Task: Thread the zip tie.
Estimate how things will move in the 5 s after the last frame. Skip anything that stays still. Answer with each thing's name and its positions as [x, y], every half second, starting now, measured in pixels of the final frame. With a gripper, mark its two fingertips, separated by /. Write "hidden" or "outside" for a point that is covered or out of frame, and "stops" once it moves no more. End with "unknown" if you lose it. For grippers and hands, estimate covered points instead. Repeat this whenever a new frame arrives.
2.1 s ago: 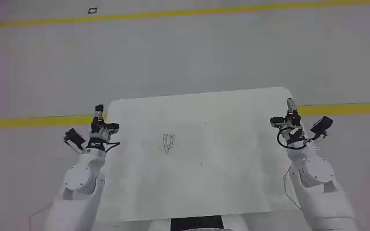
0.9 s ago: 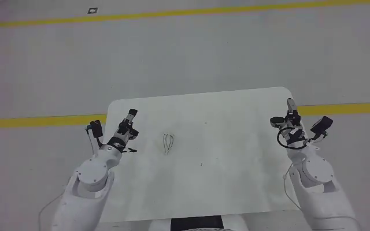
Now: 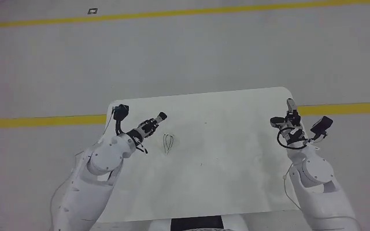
robot's left gripper: [147, 127]/[165, 114] [142, 131]/[166, 123] [142, 131]/[170, 130] [145, 133]/[175, 134] [150, 130]/[180, 136] [149, 129]/[179, 134] [152, 134]/[181, 140] [150, 136]/[179, 141] stops

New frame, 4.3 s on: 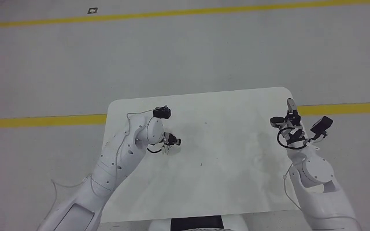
robot's left gripper: [152, 137]/[181, 142] [152, 137]/[181, 141] [150, 137]/[179, 140] [159, 139]/[173, 140] [163, 141]/[171, 142] [166, 142]/[171, 142] stops

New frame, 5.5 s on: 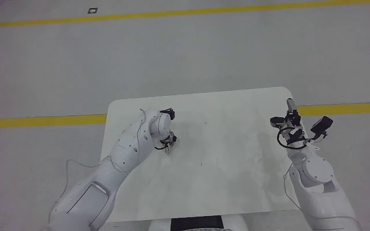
black zip tie: [165, 143] [166, 142] [167, 142] [164, 143] [164, 143] [153, 136] [156, 142] [157, 144] [155, 140] stops
robot's left gripper: [170, 141]/[170, 141] [170, 139]/[170, 139] [166, 139]/[167, 139] [165, 138]/[165, 138] [164, 138]/[164, 138] [153, 133]/[154, 133] [158, 139]/[158, 139] [159, 141]/[159, 142] [158, 135]/[158, 135] stops
robot's right gripper: [291, 98]/[275, 118] [291, 98]/[275, 118] [291, 98]/[275, 118] [291, 98]/[275, 118] [291, 98]/[275, 118] [291, 98]/[275, 118] [291, 98]/[275, 118] [291, 98]/[275, 118] [291, 98]/[275, 118] [291, 98]/[275, 118] [258, 94]/[252, 114]

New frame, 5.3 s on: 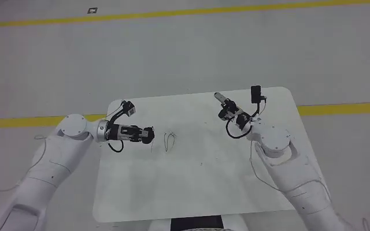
black zip tie: [153, 139] [153, 140] [157, 143] [159, 143] [161, 143] stops
robot's left gripper: [154, 136]/[154, 135] [155, 137]/[155, 137] [158, 139]/[158, 139] [159, 141]/[159, 141] [164, 142]/[164, 142] stops
robot's right gripper: [216, 93]/[222, 112] [197, 98]/[208, 114] [178, 107]/[189, 119] [167, 109]/[178, 119] [167, 118]/[172, 128] [166, 117]/[171, 129] [165, 118]/[170, 129] [162, 125]/[166, 130] [161, 130]/[164, 132] [162, 133]/[164, 134] [163, 134]/[163, 134]

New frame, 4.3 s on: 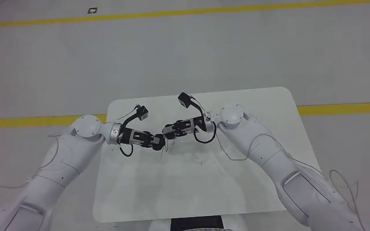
black zip tie: [163, 146] [163, 145] [163, 144] [163, 142] [167, 131] [168, 126] [170, 123] [171, 125] [172, 128] [174, 132] [174, 132]
robot's left gripper: [165, 143]/[165, 143] [165, 143]/[165, 143] [165, 143]/[165, 143] [165, 143]/[166, 142] [160, 145]/[164, 139] [159, 143]/[164, 137] [156, 133]/[170, 140] [155, 131]/[170, 138] [160, 124]/[177, 138] stops
robot's right gripper: [162, 132]/[164, 133] [162, 134]/[163, 134] [163, 134]/[163, 135] [164, 132]/[164, 132] [169, 122]/[169, 122] [169, 119]/[169, 120] [174, 114]/[174, 115] [174, 116]/[174, 116] [174, 123]/[174, 123] [175, 128]/[175, 128] [175, 127]/[175, 127]

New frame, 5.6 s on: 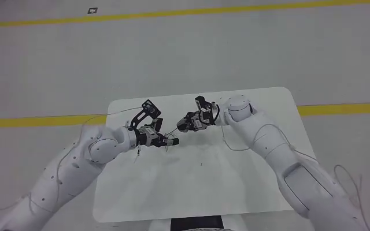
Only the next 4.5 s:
black zip tie: [175, 130] [173, 128] [172, 128] [172, 129] [171, 129] [171, 129] [170, 130] [169, 129] [164, 127] [160, 125]
robot's left gripper: [160, 122]/[178, 143] [160, 121]/[179, 142] [161, 120]/[180, 142] [165, 121]/[179, 136] [172, 127]/[175, 130] [172, 126]/[175, 130] [172, 126]/[175, 129] [173, 127]/[173, 127] [166, 126]/[167, 126] [164, 121]/[164, 121]
robot's right gripper: [177, 125]/[177, 126] [176, 123]/[176, 124] [175, 124]/[175, 124] [175, 124]/[175, 125] [174, 124]/[174, 124] [173, 124]/[173, 125] [173, 125]/[173, 125] [173, 125]/[174, 126] [177, 106]/[186, 131] [177, 106]/[187, 131]

